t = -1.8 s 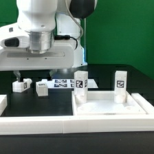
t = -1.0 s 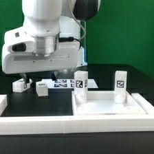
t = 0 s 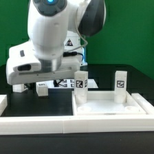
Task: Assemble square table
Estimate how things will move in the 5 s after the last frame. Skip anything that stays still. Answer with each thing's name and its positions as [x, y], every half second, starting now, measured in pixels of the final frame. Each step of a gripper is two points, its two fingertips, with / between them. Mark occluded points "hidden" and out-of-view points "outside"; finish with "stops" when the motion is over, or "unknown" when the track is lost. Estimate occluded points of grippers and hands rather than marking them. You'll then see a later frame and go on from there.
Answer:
white table leg: [42, 88] [42, 88] [41, 89] [39, 89] stops
white square tabletop: [107, 103] [110, 104] stops
gripper: [31, 89]/[53, 86] [29, 88]/[50, 85] [28, 89]/[48, 86] [37, 87]/[40, 87] [37, 87]/[37, 87] [35, 71]/[35, 71] [34, 67]/[35, 67] [17, 69]/[37, 69] [15, 71]/[37, 72] [17, 70]/[37, 74] [18, 68]/[38, 72]

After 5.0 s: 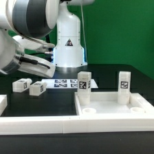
white table leg: [38, 88] [38, 88] [38, 88] [38, 88] [38, 88] [38, 88] [38, 88] [38, 88] [37, 88] [36, 84] [36, 76]
gripper: [18, 68]/[38, 72] [19, 73]/[39, 74] [18, 75]/[39, 75] [20, 79]/[40, 80] [21, 82]/[41, 83] [22, 83]/[41, 85] [23, 86]/[42, 87] [25, 88]/[44, 90] [30, 89]/[39, 89] [29, 80]/[38, 81] [29, 74]/[38, 74]

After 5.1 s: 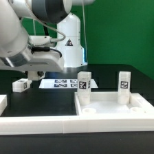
white table leg: [36, 74] [33, 72] [35, 68] [39, 68] [68, 67] [81, 67] [93, 68] [106, 69] [120, 76] [133, 83] [137, 86]
gripper: [28, 76]/[37, 76] [27, 69]/[37, 69] [25, 64]/[37, 64] [32, 61]/[44, 62] [61, 60]/[74, 60] [67, 60]/[80, 60] [95, 56]/[109, 55] [101, 60]/[115, 59] [123, 70]/[136, 70] [127, 73]/[140, 73] [131, 76]/[144, 76]

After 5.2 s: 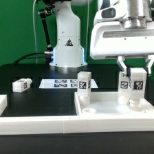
white table leg: [137, 87] [141, 91] [140, 93] [139, 95] [137, 95] [137, 95] [137, 95] [137, 95] [137, 95] [136, 95] [135, 95]
gripper: [131, 76]/[144, 76] [136, 80]/[149, 80] [135, 84]/[148, 84] [132, 87]/[145, 87] [125, 87]/[150, 86] [123, 84]/[151, 84] [121, 82]/[149, 82] [118, 85]/[146, 85] [123, 86]/[151, 86] [125, 87]/[147, 86] [129, 86]/[143, 87]

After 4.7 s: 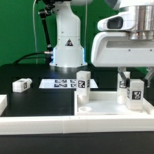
gripper: [128, 87]/[144, 86] [129, 86]/[143, 87] [132, 86]/[143, 88] [132, 86]/[139, 89] [131, 85]/[144, 90] [131, 85]/outside [128, 86]/outside [125, 87]/[153, 86] [127, 87]/[149, 86] [131, 87]/[144, 87] [130, 86]/[142, 87]

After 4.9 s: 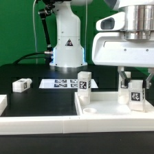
gripper: [130, 86]/[143, 87] [131, 86]/[141, 89] [135, 86]/[141, 90] [135, 85]/[143, 90] [132, 87]/outside [129, 89]/outside [127, 90]/outside [128, 91]/[151, 91] [133, 91]/[146, 91] [132, 90]/[144, 92] [132, 90]/[140, 93]

